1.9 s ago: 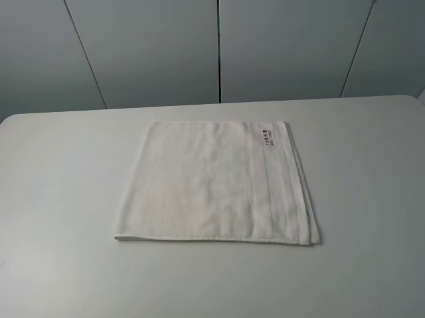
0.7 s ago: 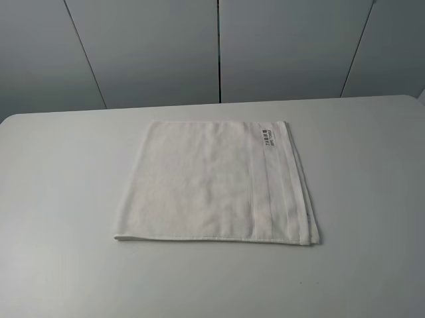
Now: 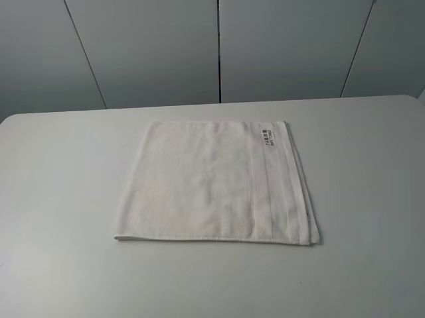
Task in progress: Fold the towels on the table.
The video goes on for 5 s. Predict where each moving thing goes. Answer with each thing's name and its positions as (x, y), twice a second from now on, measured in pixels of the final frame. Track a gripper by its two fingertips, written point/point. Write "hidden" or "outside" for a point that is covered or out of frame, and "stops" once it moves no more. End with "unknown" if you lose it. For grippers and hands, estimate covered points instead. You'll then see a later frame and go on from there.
left gripper: outside outside (22, 175)/(21, 172) (77, 221)/(80, 186) (108, 252)/(114, 206) (115, 257)/(121, 212) (119, 258)/(125, 214) stops
right gripper: outside outside (388, 140)/(388, 136) (348, 178)/(348, 174) (328, 194)/(342, 158) (323, 215)/(331, 165) (317, 242)/(313, 187) (310, 265)/(297, 209) (307, 268)/(294, 215) (310, 270)/(298, 220) (299, 242)/(296, 230)

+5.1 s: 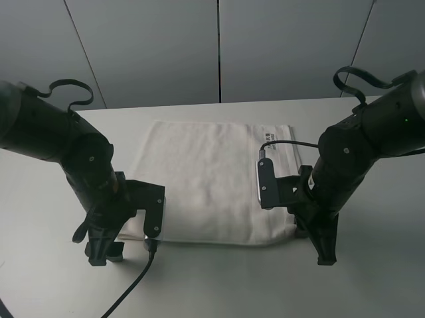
white towel: (215, 184) (215, 184) (216, 185) (215, 187) (213, 187) (214, 181) (216, 177) (218, 172) (218, 170) stops
left gripper: (122, 259)/(127, 215) (123, 258)/(127, 215) (131, 231)/(131, 227) (127, 231)/(127, 227) (117, 221)/(117, 217) (117, 195)/(115, 191) (121, 176)/(119, 172) (126, 156)/(123, 152) (132, 150)/(129, 147) (135, 143)/(132, 139) (136, 140)/(126, 136)
right gripper: (296, 236)/(296, 231) (296, 236)/(295, 231) (294, 236)/(293, 231) (295, 237)/(295, 232) (301, 225)/(302, 220) (299, 200)/(301, 195) (298, 179)/(301, 175) (297, 158)/(300, 155) (294, 149)/(297, 145) (290, 143)/(293, 140) (283, 143)/(302, 142)

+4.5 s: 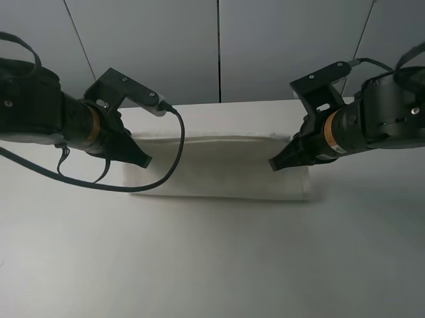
left gripper: (135, 142)/(132, 139) (136, 140)/(126, 136) (138, 138)/(119, 133) (139, 136)/(113, 130) (131, 141)/(94, 132) (137, 156)/(102, 147) (141, 169)/(108, 160) (142, 171)/(109, 163) (142, 176)/(110, 167) stops
right gripper: (290, 142)/(293, 140) (282, 143)/(302, 142) (275, 144)/(312, 144) (268, 144)/(321, 146) (266, 140)/(317, 141) (273, 144)/(314, 136) (282, 145)/(315, 128) (293, 139)/(334, 121) (294, 146)/(344, 138) (282, 160)/(329, 154) (275, 168)/(319, 164)

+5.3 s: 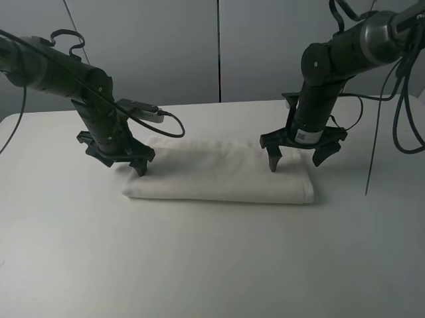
white towel: (218, 172) (218, 172) (218, 172) (218, 170) (215, 166) (193, 167) (182, 167) (179, 167) (174, 166) stops
left gripper: (142, 176)/(110, 167) (143, 176)/(111, 167) (144, 176)/(112, 166) (144, 176)/(112, 166) (144, 176)/(112, 166) (144, 176)/(112, 166) (143, 176)/(111, 167) (143, 176)/(111, 167) (143, 149)/(111, 138) (142, 126)/(110, 115) (136, 105)/(102, 93)
right gripper: (273, 172)/(317, 166) (275, 173)/(304, 168) (277, 174)/(291, 170) (278, 168)/(283, 165) (268, 152)/(273, 149) (214, 142)/(219, 139) (185, 137)/(191, 136) (172, 143)/(177, 142) (166, 140)/(171, 140) (151, 132)/(171, 139) (140, 113)/(184, 126)

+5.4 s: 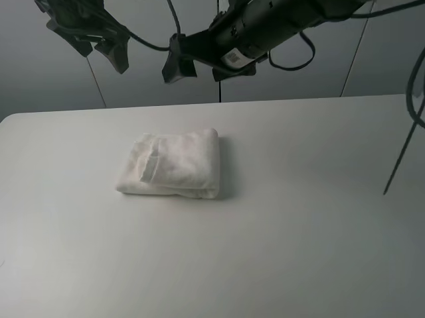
left gripper: (122, 73)/(86, 56) (50, 59)/(23, 42) outside outside outside outside outside outside outside outside outside
right gripper: (165, 81)/(215, 80) (285, 63)/(312, 67) outside outside outside outside outside outside outside outside outside

